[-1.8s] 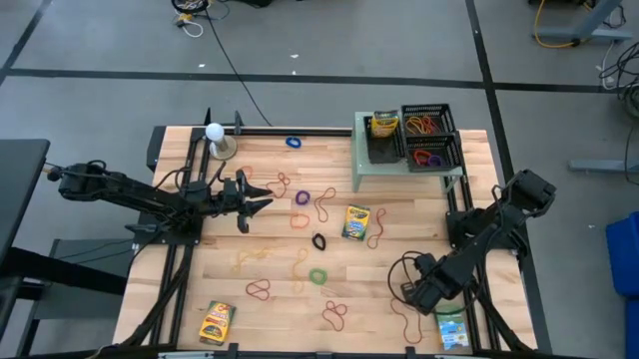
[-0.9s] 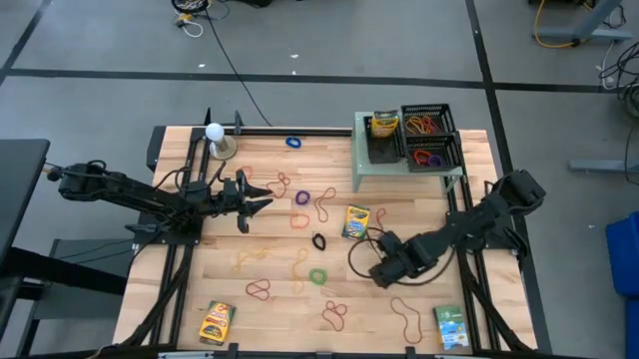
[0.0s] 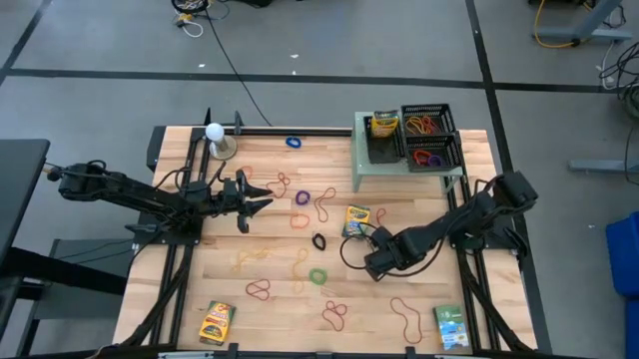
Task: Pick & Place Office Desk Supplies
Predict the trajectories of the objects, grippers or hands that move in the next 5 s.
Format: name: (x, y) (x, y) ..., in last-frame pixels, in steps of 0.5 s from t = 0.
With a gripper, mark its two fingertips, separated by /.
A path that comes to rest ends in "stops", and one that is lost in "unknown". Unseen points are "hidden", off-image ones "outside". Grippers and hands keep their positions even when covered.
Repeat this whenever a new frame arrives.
robot's right gripper: (380, 260)/(389, 252) (379, 256)/(389, 248) (386, 254)/(393, 247) (379, 251)/(379, 250) (376, 244)/(378, 241) (377, 257)/(379, 250) (370, 240)/(370, 240) (366, 216)/(366, 215) (393, 173)/(394, 173) (412, 140)/(413, 139) (423, 144)/(424, 144)

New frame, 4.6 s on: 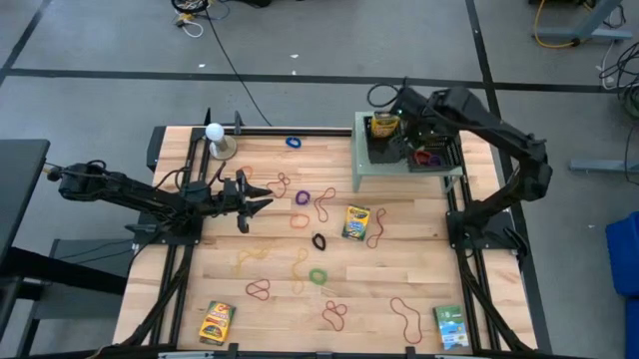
robot's left gripper: (272, 192)/(273, 200) (272, 192)/(273, 200) (272, 192)/(273, 200) (272, 191)/(273, 198) (274, 194)/(274, 202) (300, 196)/(300, 203) (308, 218)/(308, 219) (266, 245)/(267, 250) (256, 272)/(256, 282) (253, 276)/(254, 281) (252, 286)/(252, 288)
robot's right gripper: (414, 138)/(414, 138) (430, 149)/(430, 148) (442, 146)/(450, 140) (420, 152)/(421, 151) (388, 192)/(388, 191) (378, 210)/(378, 209) (377, 210)/(378, 209) (376, 204)/(377, 204) stops

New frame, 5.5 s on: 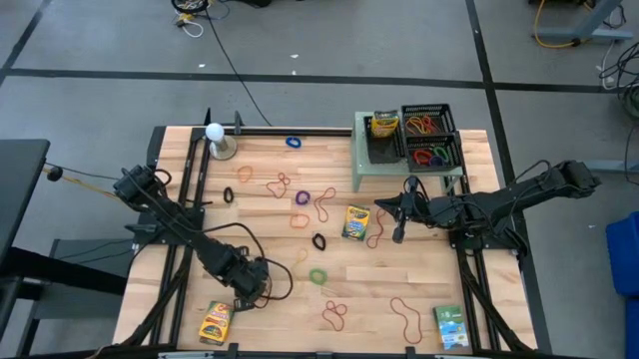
red rubber band: (258, 289) (266, 272) (296, 231) (322, 217) (327, 219) (326, 220) (355, 203) hidden hidden (424, 125) (424, 124)
robot's left gripper: (250, 280)/(251, 288) (256, 263)/(256, 264) (303, 221)/(303, 221) (322, 214)/(322, 214) (329, 219)/(329, 219) (324, 211)/(324, 215) (294, 191)/(294, 198) (293, 192)/(293, 192) stops
robot's right gripper: (374, 202)/(375, 201) (374, 202)/(374, 201) (370, 207)/(370, 206) (346, 225)/(348, 219) (324, 226)/(327, 215) (326, 223)/(326, 222) (356, 197)/(357, 197) (422, 123)/(423, 123) (437, 106)/(437, 106) (431, 113)/(440, 108) (428, 114)/(439, 110)

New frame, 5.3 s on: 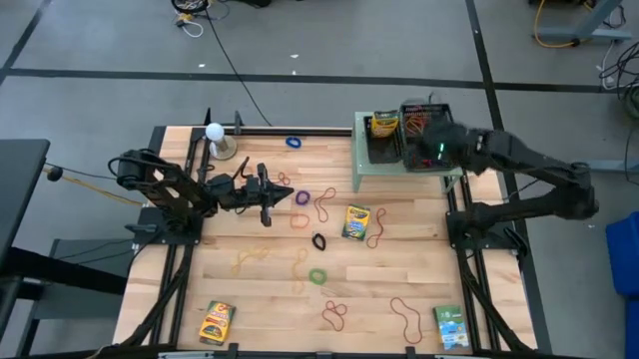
crayon box with green and blue back: (451, 327) (451, 327) (451, 327) (451, 327) (451, 327) (451, 327) (436, 301) (406, 256) (402, 246) stops
robot's right gripper: (413, 140)/(414, 140) (380, 219)/(381, 218) (409, 289)/(410, 288) (447, 331)/(447, 331) (433, 314)/(433, 314) (452, 329)/(452, 328) (435, 300)/(435, 300) (406, 248)/(406, 248) (404, 263)/(407, 253) (405, 263)/(407, 253) (403, 255)/(404, 255)

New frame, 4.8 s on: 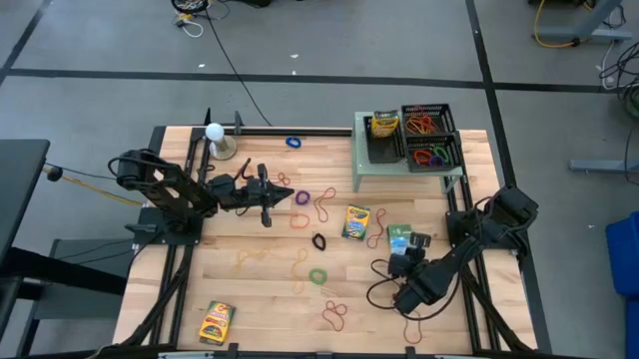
crayon box with green and blue back: (401, 242) hidden hidden hidden hidden hidden hidden hidden hidden hidden (366, 217)
robot's right gripper: (405, 257)/(407, 251) (399, 257)/(399, 257) (384, 267)/(384, 267) (372, 264)/(372, 264) (367, 260)/(367, 259) (368, 256)/(369, 252) (365, 259)/(371, 249) (360, 257)/(371, 242) (362, 265)/(372, 249) (366, 263)/(371, 254) (367, 233)/(369, 228)

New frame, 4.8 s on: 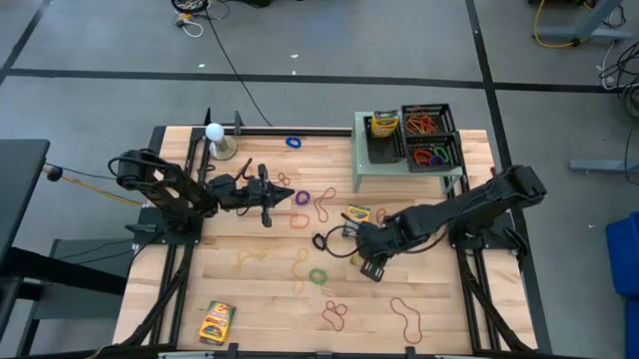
crayon box with green and blue back: (368, 253) (362, 163) (387, 124) stops
robot's left gripper: (294, 191)/(295, 192) (296, 190)/(296, 191) (296, 191)/(296, 191) (296, 191)/(296, 191) (296, 191)/(296, 191) (296, 191)/(296, 191) (296, 191)/(296, 191) (296, 191)/(296, 191) (296, 191)/(296, 191) (296, 191)/(296, 191) (307, 211)/(307, 212)
robot's right gripper: (368, 256)/(370, 251) (368, 167)/(370, 161) (395, 125)/(396, 120) (392, 131)/(392, 126) (389, 133)/(389, 128) (389, 130)/(389, 120) (389, 127)/(390, 117) (390, 128)/(392, 113) (394, 126)/(399, 108) (395, 155)/(396, 154) (373, 196)/(373, 196)

